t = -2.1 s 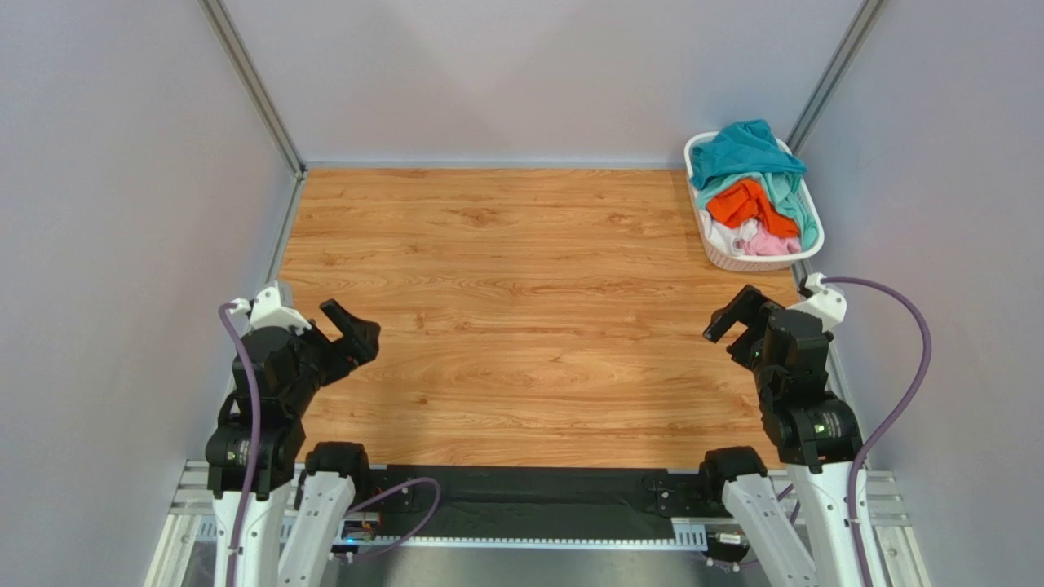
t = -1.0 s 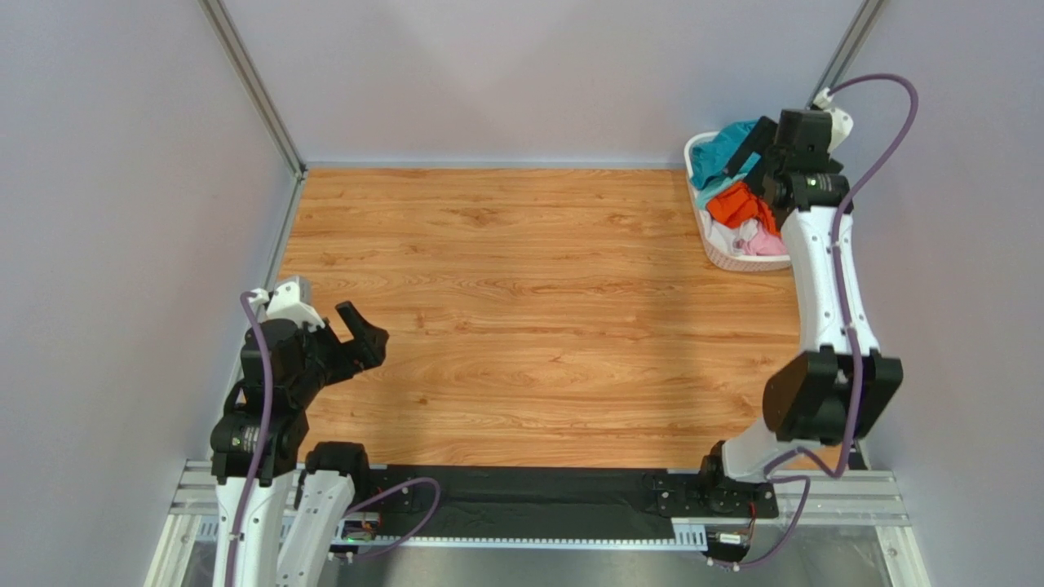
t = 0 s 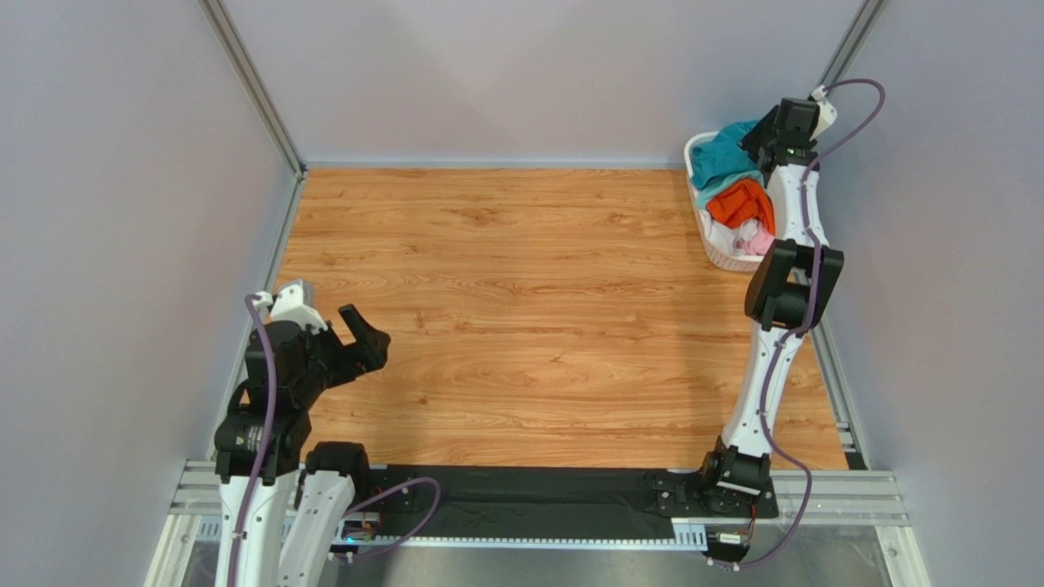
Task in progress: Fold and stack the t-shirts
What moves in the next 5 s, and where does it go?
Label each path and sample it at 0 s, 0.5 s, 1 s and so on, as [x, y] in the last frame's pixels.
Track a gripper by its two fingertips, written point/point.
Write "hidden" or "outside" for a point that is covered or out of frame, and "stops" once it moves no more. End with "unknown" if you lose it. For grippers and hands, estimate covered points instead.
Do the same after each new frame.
teal t-shirt: [744, 153] [742, 153] [742, 141] [721, 120] [599, 133] [501, 260] [558, 321] [558, 321] [558, 321] [558, 321] [545, 327]
robot's left gripper: [343, 350]/[387, 335] [343, 350]/[387, 335] [343, 350]/[387, 335] [341, 351]/[385, 334] [338, 346]/[380, 324] [349, 348]/[387, 325] [393, 372]/[426, 346] [429, 349]/[449, 336] [439, 346]/[452, 338] [448, 344]/[448, 344] [439, 321]/[439, 321]
robot's right gripper: [752, 143]/[773, 162] [763, 148]/[763, 148] [787, 95]/[787, 95] [758, 29]/[758, 29] outside [631, 154]/[632, 154] [673, 271]/[716, 292] [662, 312]/[705, 329] [661, 316]/[705, 332] [658, 318]/[702, 333] [621, 339]/[663, 343]

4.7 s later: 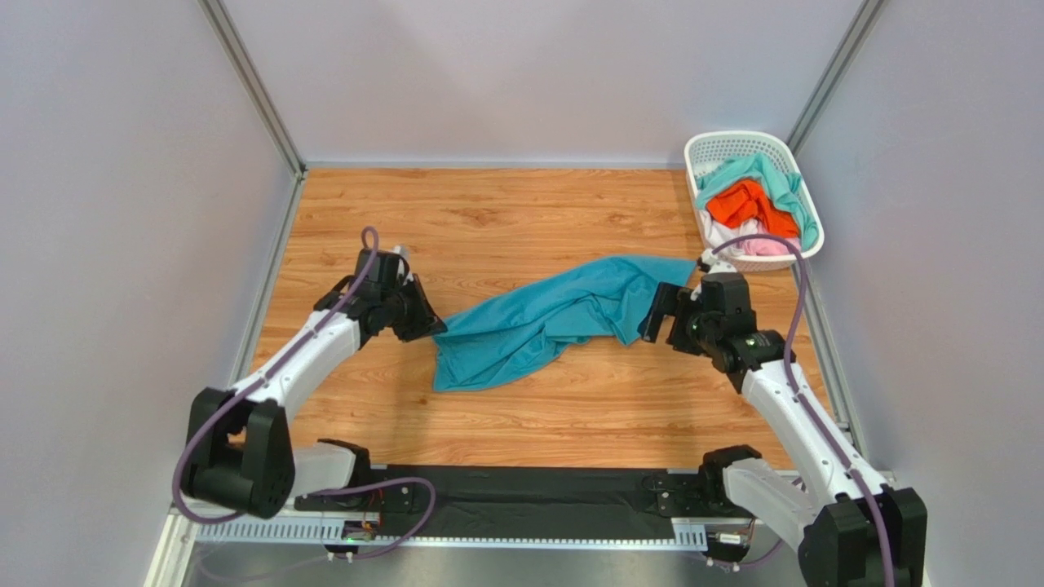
teal t-shirt: [558, 321] [536, 332] [527, 334] [523, 328] [572, 307] [560, 339] [534, 368] stops
robot's left gripper: [446, 328]/[446, 328] [431, 318]/[431, 318] [421, 324]/[421, 324] [404, 286]/[404, 286] [331, 237]/[331, 237] [239, 266]/[239, 266] [362, 179]/[362, 179] [370, 264]/[410, 247] [392, 304]/[431, 285] [399, 336]/[437, 317] [398, 335]/[437, 316]
robot's right gripper: [640, 328]/[684, 338] [609, 335]/[646, 338] [613, 329]/[613, 329] [665, 261]/[665, 261] [778, 199]/[778, 199] [895, 205]/[895, 205] [664, 125]/[664, 125] [594, 222]/[635, 217] [590, 251]/[632, 249] [562, 250]/[595, 245] [570, 249]/[588, 246]

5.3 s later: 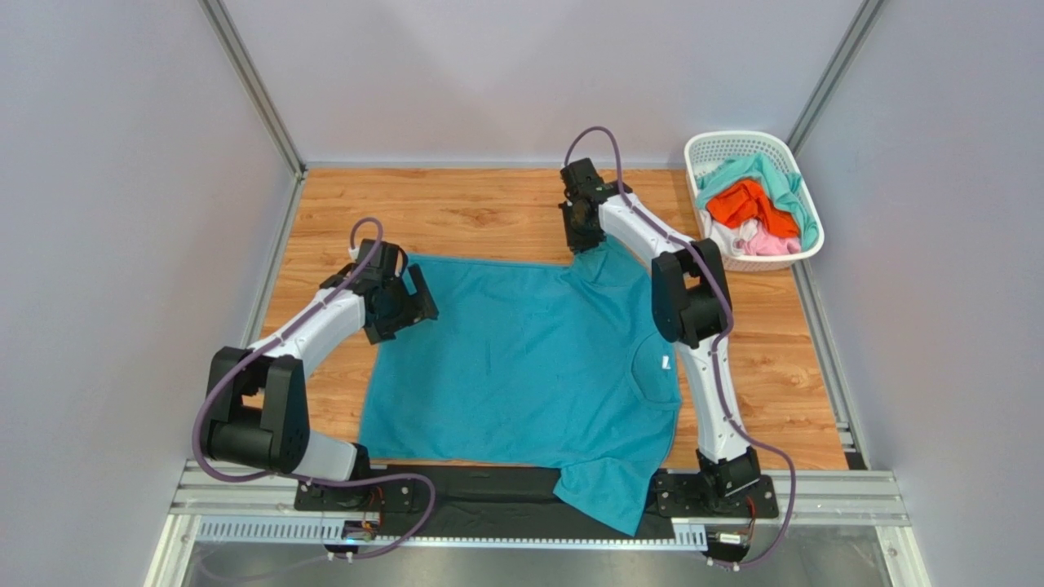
robot's right gripper: [578, 250]/[581, 250] [560, 250]/[562, 250] [514, 247]/[552, 239] [567, 215]/[607, 211] [587, 244]/[619, 239] [603, 241]/[612, 239] [631, 237]/[645, 236] [596, 223]/[616, 221] [579, 244]/[595, 241] [580, 245]/[587, 243] [571, 243]/[575, 242]

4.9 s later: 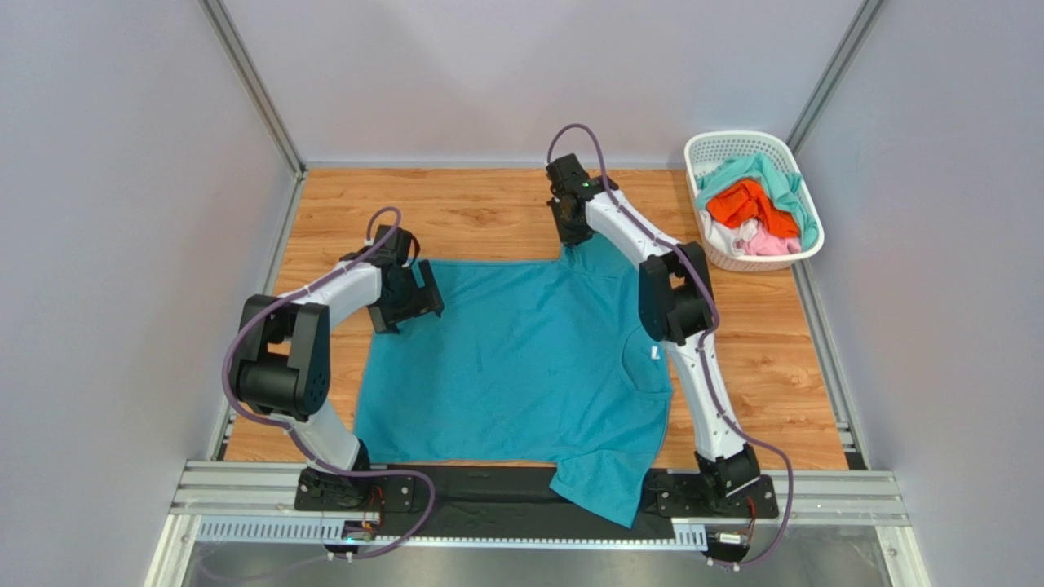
teal t-shirt: [525, 370] [525, 370] [525, 370] [525, 370] [528, 349] [533, 319] [533, 309] stops
robot's left gripper: [400, 330]/[439, 314] [400, 330]/[439, 314] [400, 322]/[439, 306] [397, 331]/[437, 315] [405, 322]/[444, 307] [413, 286]/[451, 271] [391, 310]/[432, 291] [366, 406]/[402, 375] [359, 418]/[391, 387] [363, 410]/[387, 385] [374, 394]/[384, 383]
robot's right gripper: [574, 244]/[578, 243] [559, 234]/[577, 230] [566, 237]/[609, 231] [589, 303]/[633, 301] [599, 285]/[641, 287] [608, 245]/[649, 250] [621, 262]/[670, 267] [648, 336]/[686, 351] stops

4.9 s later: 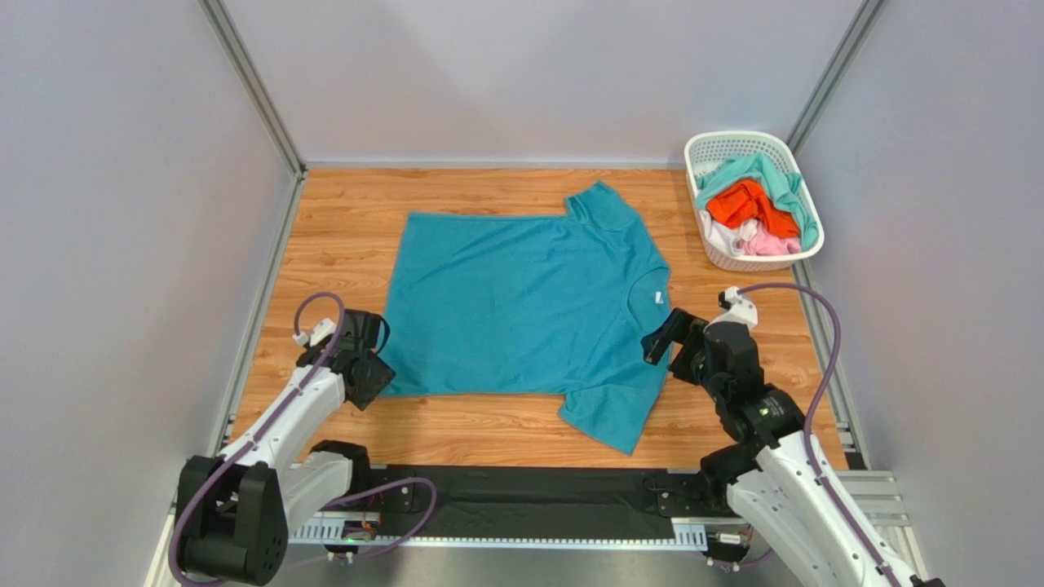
robot's left gripper: [371, 397]/[385, 381] [381, 389]/[381, 389] [375, 391]/[375, 391] [375, 391]/[375, 391] [378, 391]/[378, 391] [376, 393]/[376, 393] [373, 393]/[373, 393] [374, 379]/[374, 379] [378, 356]/[378, 356] [375, 335]/[375, 335] [377, 322]/[377, 322]
robot's right gripper: [645, 340]/[686, 355] [646, 345]/[688, 361] [602, 404]/[646, 399] [599, 440]/[634, 432] [608, 449]/[631, 444] [621, 452]/[622, 452] [618, 455]/[618, 455] [625, 402]/[625, 402] [638, 356]/[638, 356] [635, 321]/[635, 321] [633, 306]/[633, 306]

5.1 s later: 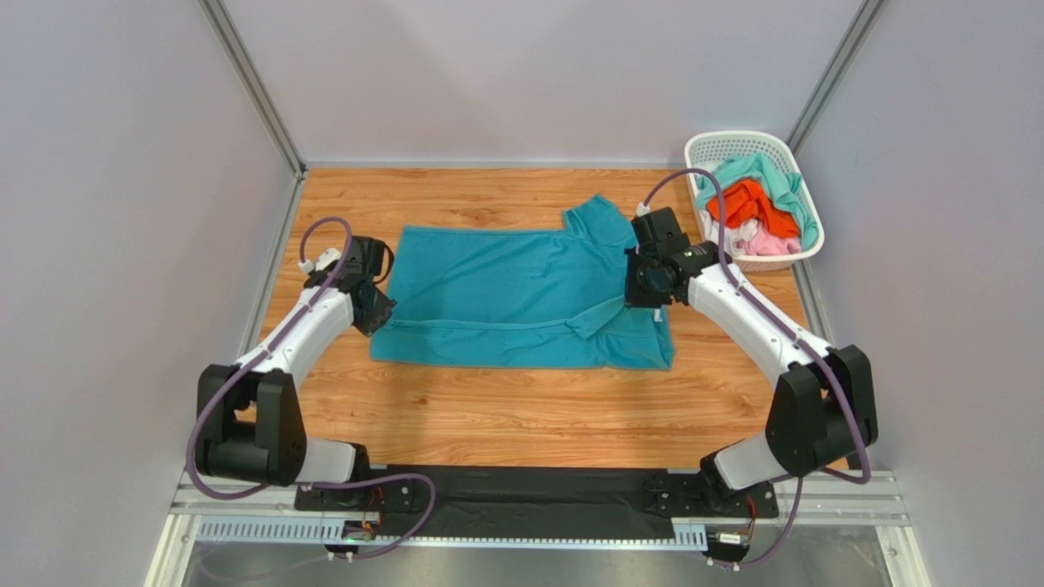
teal t-shirt: [528, 293] [528, 293] [528, 293] [528, 293] [528, 293] [528, 293] [528, 293] [525, 310] [519, 340] [516, 354] [516, 354]
robot's left gripper: [379, 322]/[379, 322] [369, 330]/[400, 303] [371, 311]/[405, 280] [394, 341]/[427, 313] [392, 343]/[426, 316] [388, 344]/[422, 317] [399, 327]/[436, 304] [399, 344]/[436, 323] [383, 393]/[421, 368] [374, 398]/[411, 370] [375, 389]/[412, 361]
robot's right gripper: [631, 303]/[631, 303] [619, 295]/[628, 295] [589, 293]/[633, 298] [566, 321]/[607, 324] [554, 309]/[594, 313] [532, 275]/[572, 277] [589, 313]/[635, 315] [597, 340]/[641, 342] [592, 384]/[638, 386] [588, 383]/[636, 381] [563, 372]/[609, 365]

